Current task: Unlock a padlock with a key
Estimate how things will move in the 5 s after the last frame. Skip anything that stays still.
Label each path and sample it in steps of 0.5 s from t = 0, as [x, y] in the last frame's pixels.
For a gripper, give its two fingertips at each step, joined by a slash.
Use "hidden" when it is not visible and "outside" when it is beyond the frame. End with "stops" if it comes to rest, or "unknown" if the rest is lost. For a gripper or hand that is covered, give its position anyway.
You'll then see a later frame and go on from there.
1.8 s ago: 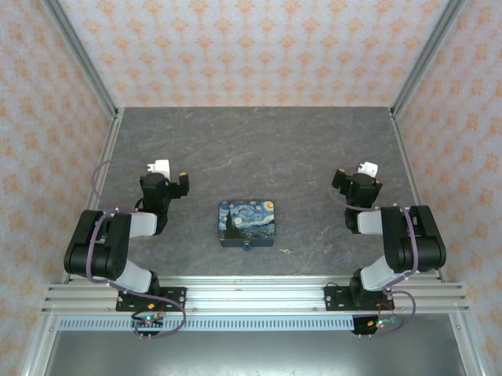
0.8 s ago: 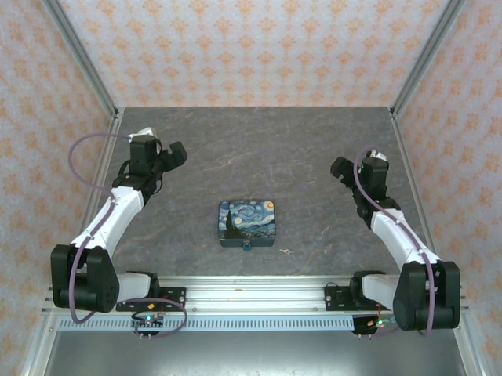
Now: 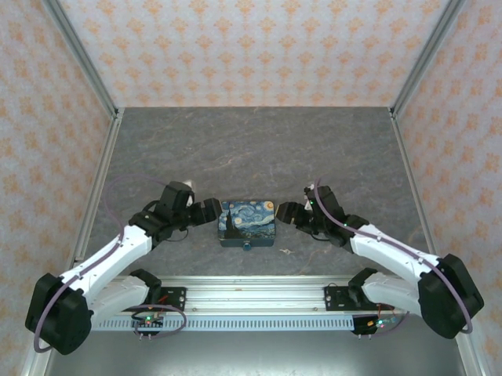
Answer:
Starry Night tin box: [246, 223] [246, 223] [249, 219] [251, 208] [253, 197] [254, 188] stops
small blue padlock: [246, 246] [246, 246] [249, 241] [251, 230] [253, 218] [254, 209] stops
robot's left gripper: [203, 212]/[224, 208] [220, 217]/[235, 214] [228, 213]/[242, 210] [235, 195]/[250, 191] [237, 181]/[253, 177] [226, 181]/[248, 175] [216, 182]/[238, 176] stops
robot's right gripper: [273, 215]/[288, 217] [268, 216]/[278, 218] [264, 212]/[273, 214] [268, 195]/[274, 197] [268, 180]/[275, 183] [270, 180]/[283, 185] [280, 226]/[293, 226] [276, 251]/[289, 245] [275, 253]/[287, 246] stops

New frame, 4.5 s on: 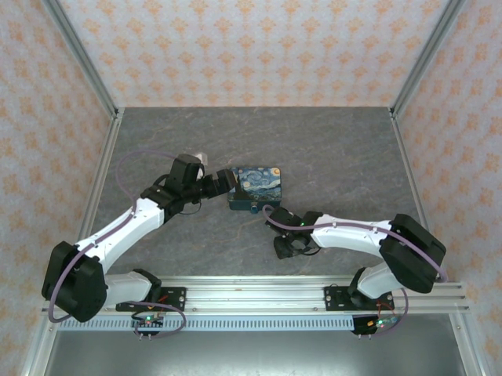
robot's left gripper: [217, 186]/[239, 179] [217, 185]/[239, 179] [218, 186]/[240, 179] [214, 192]/[235, 182] [214, 192]/[234, 179] [230, 193]/[242, 176] [240, 190]/[247, 173] [240, 177]/[253, 166] [247, 180]/[260, 174] [260, 186]/[269, 181] [266, 185]/[273, 181]
robot's right gripper: [277, 254]/[287, 248] [277, 255]/[287, 249] [280, 255]/[286, 250] [282, 252]/[282, 252] [271, 224]/[271, 224] [263, 198]/[263, 198] [256, 181]/[256, 181] [273, 183]/[273, 183] [268, 191]/[268, 191] [266, 189]/[266, 189] [265, 187]/[265, 187]

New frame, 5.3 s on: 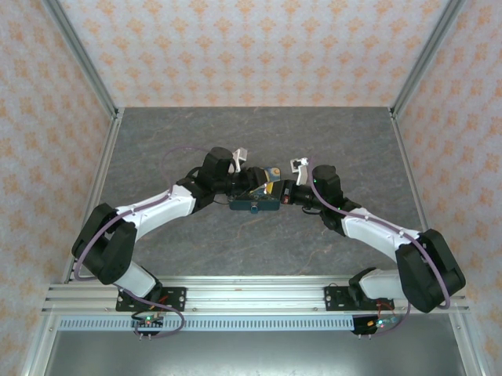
small silver key: [265, 189] [265, 189] [264, 187] [265, 184] [264, 177] [260, 170] [258, 168] [258, 166] [257, 165] [257, 165] [264, 171]
robot's left gripper: [269, 183]/[274, 180] [273, 183]/[276, 182] [275, 181]/[275, 181] [273, 181]/[273, 181] [269, 168]/[269, 168] [263, 161]/[263, 161] [261, 156]/[261, 156] [262, 156]/[262, 156] [261, 156]/[261, 156] [260, 156]/[260, 156] [238, 173]/[253, 163]
robot's right gripper: [265, 188]/[265, 188] [265, 188]/[265, 188] [265, 187]/[265, 187] [267, 189]/[275, 187] [278, 181]/[285, 183] [275, 164]/[279, 167] [259, 164]/[261, 166] [256, 164]/[258, 165] [254, 165]/[255, 166] [255, 165]/[255, 165] [264, 174]/[264, 174]

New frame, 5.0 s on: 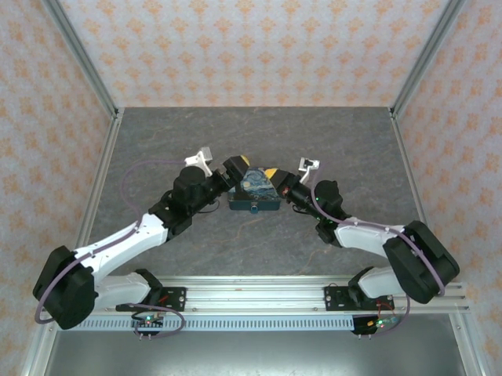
Starry Night tin box: [254, 188] [254, 188] [254, 188] [254, 187] [253, 181] [253, 179] [253, 178] stops
small silver key: [264, 171] [273, 175] [271, 185] [269, 181] [269, 174] stops
robot's left gripper: [238, 172]/[253, 162] [230, 213]/[250, 212] [243, 220]/[258, 222] [251, 213]/[263, 215] [260, 203]/[272, 206] [260, 201]/[271, 202] [255, 199]/[267, 200] [263, 197]/[273, 197] [264, 196]/[273, 194] [263, 197]/[270, 194] [262, 198]/[268, 194]
robot's right gripper: [264, 174]/[264, 174] [273, 179]/[273, 179] [270, 187]/[270, 187] [269, 185]/[269, 185] [269, 174]/[269, 174] stops

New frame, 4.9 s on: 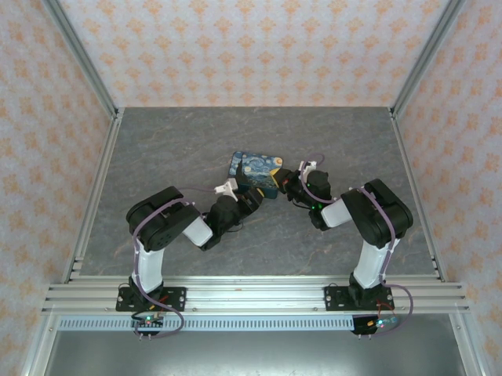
small silver key: [268, 172] [268, 172] [268, 172] [267, 172] [268, 176] [267, 207] [269, 205] [271, 201] [267, 195] stops
robot's right gripper: [268, 174]/[268, 174] [268, 174]/[268, 174] [268, 174]/[268, 174] [267, 174]/[267, 174] [270, 179]/[270, 179] [267, 209]/[267, 209] [269, 208]/[269, 208] [272, 204]/[272, 204] [267, 198]/[267, 198] [264, 197]/[264, 197] [263, 196]/[263, 196]

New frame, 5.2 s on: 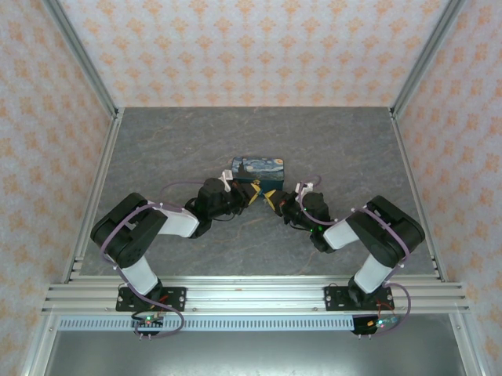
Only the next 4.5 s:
small silver key: [264, 194] [263, 192] [262, 190] stops
robot's right gripper: [263, 196]/[263, 196] [262, 194]/[262, 194] [261, 193]/[261, 193] [260, 191]/[260, 191] [256, 186]/[256, 186] [260, 185]/[260, 185] stops

